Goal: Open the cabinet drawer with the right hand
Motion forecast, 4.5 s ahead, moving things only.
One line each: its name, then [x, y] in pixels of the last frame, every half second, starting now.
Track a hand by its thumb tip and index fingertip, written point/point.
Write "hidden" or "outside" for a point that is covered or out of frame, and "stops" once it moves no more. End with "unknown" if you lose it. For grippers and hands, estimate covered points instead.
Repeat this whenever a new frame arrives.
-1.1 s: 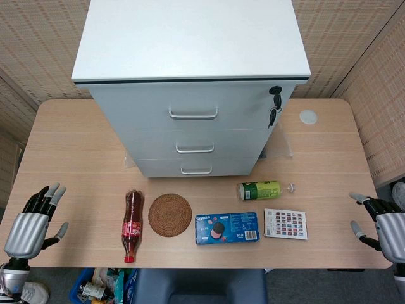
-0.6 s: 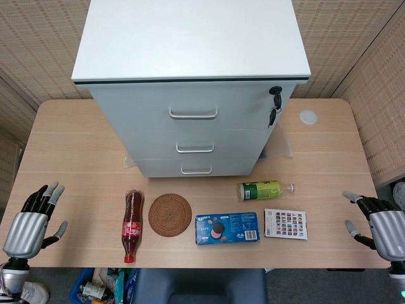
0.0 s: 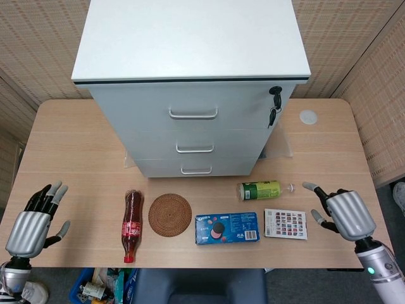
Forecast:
grey cabinet drawer with white handle: [196, 167] [196, 167] [196, 167] [196, 167] [196, 167] [196, 168] [196, 174] [197, 180] [197, 185] [197, 186]
left robot hand: [68, 222]/[66, 186] [66, 224]/[64, 188] [64, 225]/[62, 189] [62, 226]/[59, 191] stops
right robot hand: [313, 210]/[303, 184] [271, 200]/[257, 177] [246, 196]/[230, 172] [229, 194]/[211, 170] [225, 193]/[208, 170] [223, 193]/[206, 170] [227, 202]/[209, 181] [231, 217]/[210, 196] [233, 229]/[211, 209] [235, 239]/[212, 220]

